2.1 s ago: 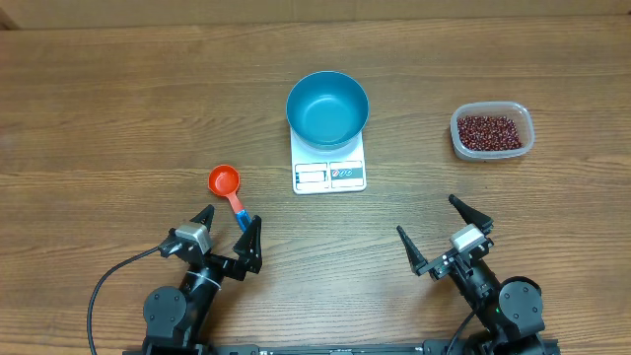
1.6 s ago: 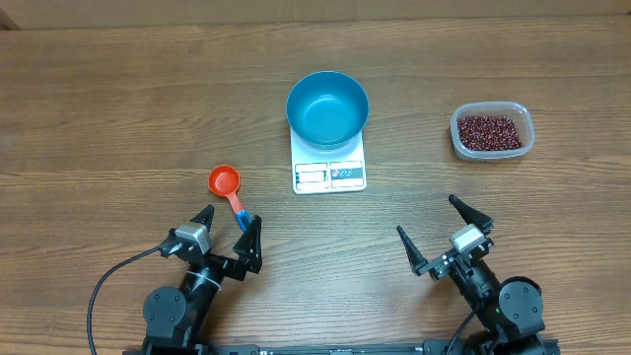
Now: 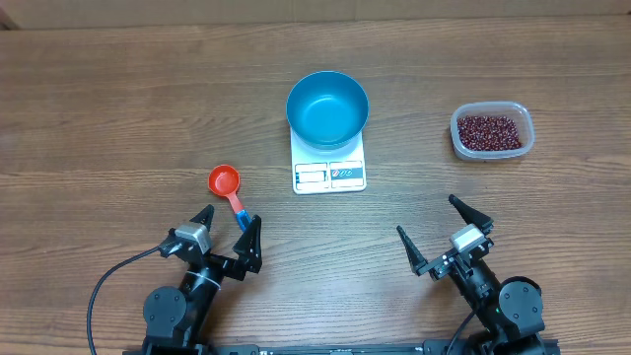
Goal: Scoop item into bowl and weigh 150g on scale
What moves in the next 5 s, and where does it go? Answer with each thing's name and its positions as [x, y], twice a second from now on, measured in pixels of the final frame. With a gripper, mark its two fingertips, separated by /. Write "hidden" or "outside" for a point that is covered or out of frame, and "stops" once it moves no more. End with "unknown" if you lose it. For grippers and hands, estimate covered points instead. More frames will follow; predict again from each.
robot's left gripper: [213, 208]/[257, 218] [210, 207]/[255, 216] [201, 209]/[248, 215] [177, 170]/[233, 167] [178, 155]/[233, 148] [185, 156]/[238, 149] [195, 169]/[242, 160] [206, 200]/[250, 189] [214, 202]/[255, 190] [224, 201]/[251, 192] [232, 198]/[243, 195]

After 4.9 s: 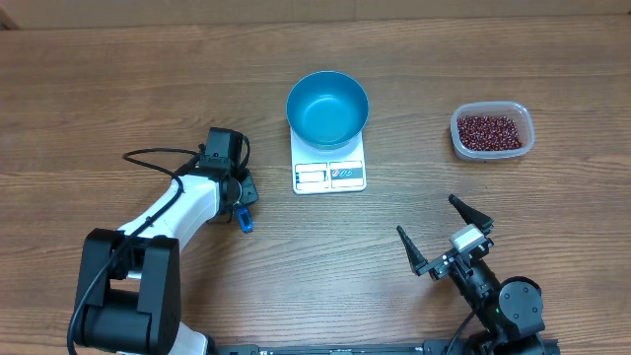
red scoop with blue handle: [233, 195] [234, 194] [235, 193] [244, 159] [283, 141] [331, 134] [355, 143] [363, 148] stops
robot's left gripper: [231, 199]/[244, 194] [234, 198]/[241, 195] [236, 196]/[241, 194] [246, 163]/[251, 160] [287, 150]/[292, 147] [336, 137]/[340, 133] [359, 151]/[363, 146] [365, 155]/[369, 150] stops
robot's right gripper: [401, 226]/[448, 197] [401, 226]/[448, 197] [401, 226]/[448, 197] [401, 226]/[448, 197] [397, 231]/[440, 201] [407, 221]/[426, 213] [409, 220]/[421, 216] [405, 219]/[422, 213] [388, 187]/[414, 183] [366, 170]/[385, 166] [364, 165]/[378, 161]

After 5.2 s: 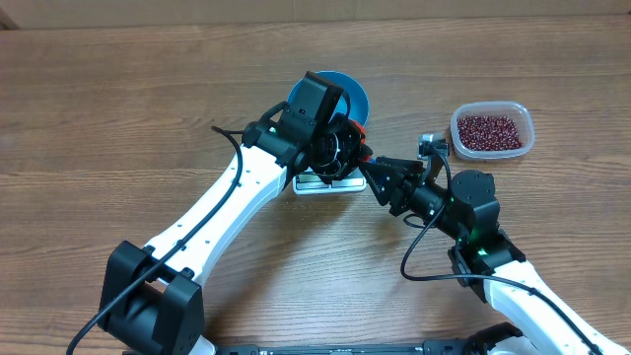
red scoop with blue handle: [363, 149] [363, 149] [363, 150] [362, 157] [386, 152] [412, 147] [417, 154] [430, 155] [444, 153] stops
robot's left gripper: [365, 156]/[369, 151] [365, 156]/[369, 151] [365, 156]/[369, 151] [347, 155]/[372, 133] [287, 141]/[337, 131] [251, 146]/[306, 142] [259, 139]/[308, 140] [318, 156]/[318, 156] [334, 165]/[334, 165] stops
robot's right gripper: [364, 164]/[376, 160] [365, 163]/[373, 160] [368, 163]/[369, 162] [369, 169]/[369, 169] [388, 154]/[388, 154] [419, 156]/[419, 156] [422, 168]/[422, 168] [431, 165]/[431, 165] [450, 161]/[450, 161] stops

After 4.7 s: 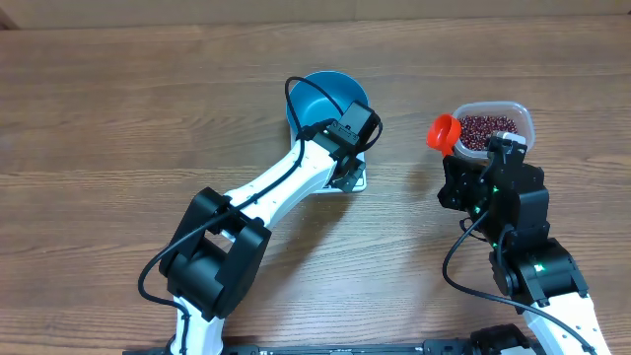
robot's left gripper: [336, 170]/[336, 170] [336, 170]/[336, 170] [338, 167]/[338, 167] [335, 174]/[335, 174] [336, 171]/[336, 171] [336, 175]/[336, 175] [346, 136]/[346, 136] [340, 166]/[340, 166] [339, 169]/[339, 169] stops

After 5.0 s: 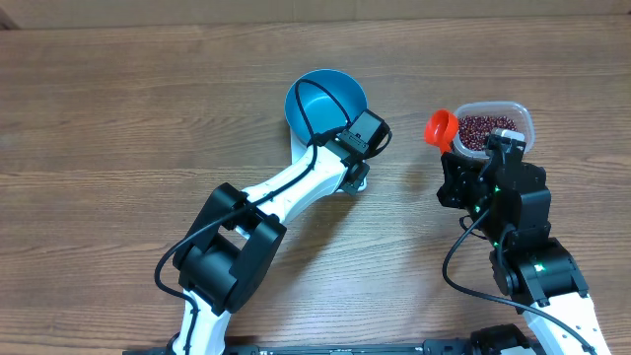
red scoop with blue handle: [446, 147] [446, 147] [446, 147] [446, 147] [446, 147] [445, 147] [454, 138] [477, 116] hidden [506, 136] [504, 136]
robot's left gripper: [336, 170]/[336, 170] [335, 171]/[335, 171] [335, 172]/[335, 172] [335, 136]/[335, 136] [259, 143]/[263, 145] [253, 138]/[297, 168] stops
robot's right gripper: [449, 157]/[449, 157] [449, 157]/[449, 157] [449, 157]/[449, 157] [449, 157]/[449, 157] [449, 157]/[449, 157] [448, 157]/[448, 157] [450, 159]/[450, 159] [482, 132]/[482, 132] [494, 114]/[494, 114] [513, 132]/[513, 132] [508, 131]/[508, 131]

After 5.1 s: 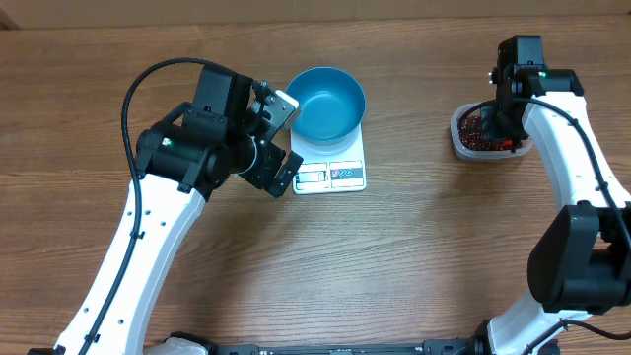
robot's right gripper: [507, 131]/[507, 131] [506, 128]/[506, 128] [504, 128]/[504, 128] [487, 133]/[487, 133] [496, 132]/[496, 132] [494, 136]/[494, 136] [491, 138]/[491, 138] [497, 143]/[497, 143] [507, 144]/[507, 144] [514, 140]/[514, 140] [522, 138]/[522, 138]

